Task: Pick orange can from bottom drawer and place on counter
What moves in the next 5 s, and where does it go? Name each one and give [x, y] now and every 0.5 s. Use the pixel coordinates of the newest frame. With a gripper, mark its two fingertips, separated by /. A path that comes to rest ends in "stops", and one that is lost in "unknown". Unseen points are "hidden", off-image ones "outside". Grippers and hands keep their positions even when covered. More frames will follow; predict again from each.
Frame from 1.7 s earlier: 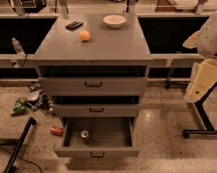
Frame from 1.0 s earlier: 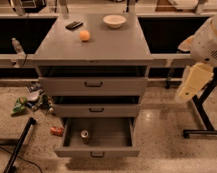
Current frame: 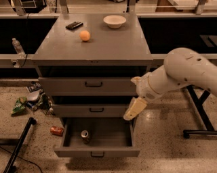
rolling table with black legs: [204, 108] [204, 108] [204, 101] [205, 90] [199, 66] [194, 61] [191, 58] stops
robot gripper: [126, 118]/[132, 80] [123, 117]/[132, 80] [118, 123]/[128, 90] [112, 133]/[122, 104] [109, 140]/[119, 112] [107, 141]/[118, 114] [102, 141]/[113, 116] [97, 141]/[107, 118] [95, 145]/[104, 123] [92, 145]/[103, 124] [88, 144]/[99, 124]

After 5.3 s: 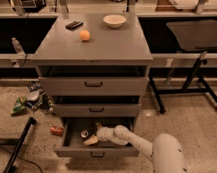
orange can: [85, 137] [85, 137] [85, 137] [86, 137] [87, 136] [90, 135] [98, 130] [104, 130] [108, 130] [116, 122] [117, 121]
robot gripper: [85, 143]/[97, 124] [82, 142]/[94, 124] [81, 143]/[92, 124] [81, 141]/[91, 126] [82, 140]/[90, 129] [85, 137]/[92, 129] [93, 133]/[101, 124] [99, 131]/[107, 123] [102, 132]/[111, 124] [110, 123]/[118, 115] [111, 122]/[119, 113]

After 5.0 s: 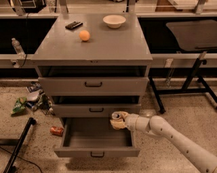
orange can: [117, 121] [117, 117] [119, 107] [121, 98] [129, 85] [135, 75] [134, 69] [128, 55] [119, 49] [115, 40] [122, 24]
robot gripper: [111, 122]/[119, 113] [111, 118]/[118, 109] [113, 111]/[119, 100] [114, 101]/[121, 88] [122, 88]/[128, 74] [129, 77]/[135, 62] [127, 71]/[134, 56] [122, 57]/[130, 41] [113, 50]/[121, 36] [109, 40]/[117, 28] [115, 24]/[124, 12]

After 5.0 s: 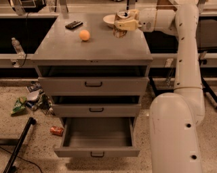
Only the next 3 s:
orange can: [122, 24] [122, 21] [117, 25] [114, 29] [114, 32] [113, 34] [113, 35]
robot gripper: [115, 24]/[124, 12] [115, 20]/[124, 10] [111, 24]/[120, 14] [107, 27]/[117, 17] [108, 30]/[118, 19] [110, 33]/[120, 21] [122, 34]/[135, 17]

